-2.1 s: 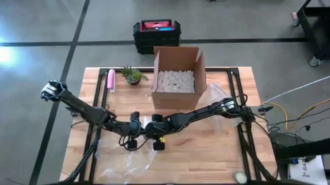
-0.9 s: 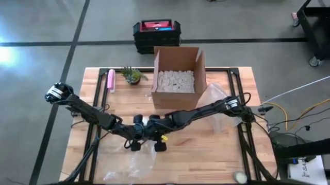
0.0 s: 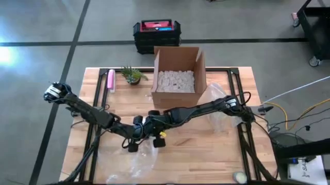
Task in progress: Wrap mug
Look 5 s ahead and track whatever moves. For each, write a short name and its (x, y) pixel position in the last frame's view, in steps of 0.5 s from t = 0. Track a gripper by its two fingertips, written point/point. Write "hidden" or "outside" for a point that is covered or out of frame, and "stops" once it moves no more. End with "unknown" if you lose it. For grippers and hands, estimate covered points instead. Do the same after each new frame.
left gripper: (145, 133)/(145, 130) (144, 133)/(144, 130) (143, 131)/(143, 128) (144, 132)/(144, 128) (144, 131)/(144, 128) (144, 129)/(144, 126) (145, 130)/(145, 127) (143, 131)/(143, 128) (144, 132)/(144, 129) (142, 133)/(143, 128) (130, 136)/(134, 129)

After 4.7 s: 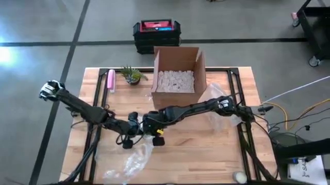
clear bubble wrap sheet: (126, 153) (126, 152) (127, 152) (127, 153) (128, 152) (132, 148) (140, 141) (144, 139) (146, 136) stops
left gripper: (139, 134)/(140, 127) (125, 137)/(130, 130) (111, 148)/(118, 142) (107, 157)/(112, 154) (113, 148)/(115, 146) (124, 134)/(124, 131) (139, 126)/(138, 124) (144, 125)/(143, 123) (144, 126)/(143, 124) stops

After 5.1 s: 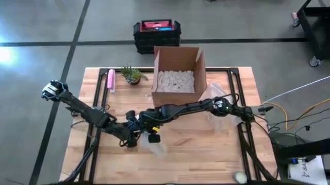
clear bubble wrap sheet: (148, 135) (149, 133) (149, 132) (148, 130) stops
left gripper: (143, 128)/(142, 126) (145, 127)/(145, 125) (145, 127)/(145, 125) (144, 127)/(144, 125) (139, 126)/(139, 123) (133, 126)/(130, 118) (122, 117)/(115, 108) (129, 120)/(125, 113) (136, 124)/(134, 119) (140, 127)/(139, 122) (135, 127)/(132, 121)

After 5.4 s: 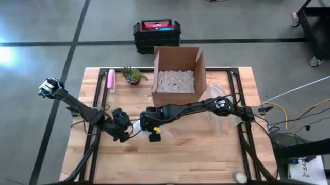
left gripper: (130, 126)/(127, 119) (137, 127)/(136, 122) (142, 128)/(142, 125) (141, 130)/(141, 127) (139, 130)/(139, 127) (140, 130)/(140, 128) (141, 131)/(141, 128) (141, 131)/(141, 128) stops
right gripper: (143, 128)/(143, 125) (143, 128)/(143, 126) (144, 129)/(143, 125) (143, 129)/(143, 126) (140, 132)/(139, 129) (145, 131)/(143, 126) (150, 137)/(148, 129) (147, 139)/(145, 131) (144, 136)/(143, 131) (143, 132)/(143, 129) (145, 131)/(144, 127)

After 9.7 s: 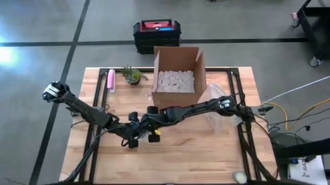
clear bubble wrap sheet: (142, 132) (142, 133) (141, 134) (140, 134) (141, 133) (140, 132) (138, 132) (138, 132) (137, 130) (137, 131) (136, 134)
left gripper: (144, 131)/(144, 128) (144, 131)/(144, 128) (141, 129)/(140, 124) (128, 141)/(128, 130) (137, 136)/(132, 129) (139, 131)/(137, 128) (135, 133)/(133, 128) (130, 139)/(128, 131) (137, 132)/(134, 129) (137, 133)/(134, 130) (136, 136)/(134, 132)
right gripper: (143, 129)/(143, 126) (145, 131)/(144, 128) (144, 131)/(144, 128) (144, 131)/(144, 128) (144, 131)/(144, 128) (142, 131)/(141, 128) (139, 131)/(138, 128) (139, 131)/(138, 129) (138, 131)/(137, 128) (137, 132)/(136, 130) (136, 133)/(135, 130)

